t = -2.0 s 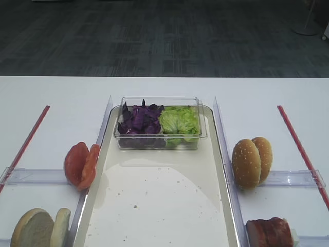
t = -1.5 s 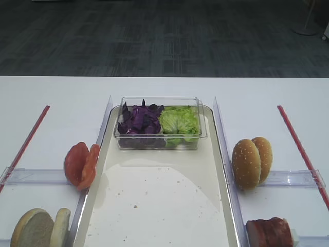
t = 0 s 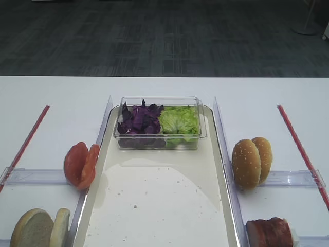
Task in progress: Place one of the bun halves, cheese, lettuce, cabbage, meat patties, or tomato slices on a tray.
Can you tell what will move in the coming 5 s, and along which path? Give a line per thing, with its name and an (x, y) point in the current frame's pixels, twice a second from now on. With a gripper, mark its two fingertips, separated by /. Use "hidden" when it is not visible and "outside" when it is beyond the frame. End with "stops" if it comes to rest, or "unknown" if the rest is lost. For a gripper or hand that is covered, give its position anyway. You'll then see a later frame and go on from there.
robot's left gripper: outside outside/(10, 196) (22, 191)/(64, 194) (34, 197)/(76, 201) (42, 203)/(86, 204) (46, 209)/(84, 212) (48, 212)/(82, 214) (44, 214)/(78, 215) (43, 217)/(77, 217) (44, 224)/(76, 225) (47, 227)/(73, 227)

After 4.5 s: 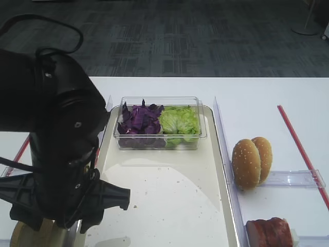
pale bun half: (60, 231) (60, 231) (60, 231) (59, 231) (70, 223) (81, 214) (92, 206) (132, 193) (159, 202) (163, 198) (164, 205)
robot's left gripper: (44, 224)/(76, 225) (47, 227)/(73, 227) (54, 227)/(67, 227) (57, 226)/(63, 227) (56, 224)/(61, 224) (68, 200)/(74, 200) (85, 188)/(90, 187) (130, 176)/(135, 175) (156, 189)/(161, 189) (156, 188)/(160, 188) (166, 195)/(171, 195)

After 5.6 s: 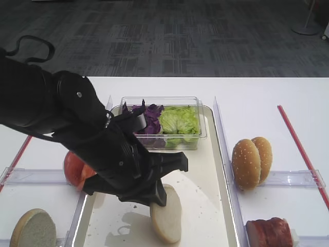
pale bun half: (166, 214) (165, 213) (164, 212) (164, 215) (167, 219) stops
robot's left gripper: (159, 204)/(163, 203) (156, 204)/(159, 203) (156, 203)/(159, 202) (149, 203)/(157, 202) (136, 205)/(146, 203) (117, 194)/(128, 194) (73, 163)/(85, 164) (3, 150)/(16, 152) outside outside outside

